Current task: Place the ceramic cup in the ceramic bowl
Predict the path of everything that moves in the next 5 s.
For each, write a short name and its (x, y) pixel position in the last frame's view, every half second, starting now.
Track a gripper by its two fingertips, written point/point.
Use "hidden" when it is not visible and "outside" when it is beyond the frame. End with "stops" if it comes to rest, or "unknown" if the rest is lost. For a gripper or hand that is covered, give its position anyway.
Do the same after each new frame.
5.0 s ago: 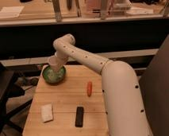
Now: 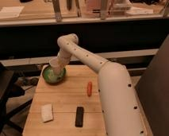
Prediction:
robot's right gripper: (63, 68)/(62, 67) (63, 68)/(62, 67) (63, 68)/(62, 67) (63, 68)/(62, 67) (63, 69)/(61, 68) (64, 69)/(61, 68) (64, 70)/(60, 68) (65, 70)/(59, 68) (65, 71)/(59, 68) (65, 71)/(59, 68) (65, 72)/(57, 69)

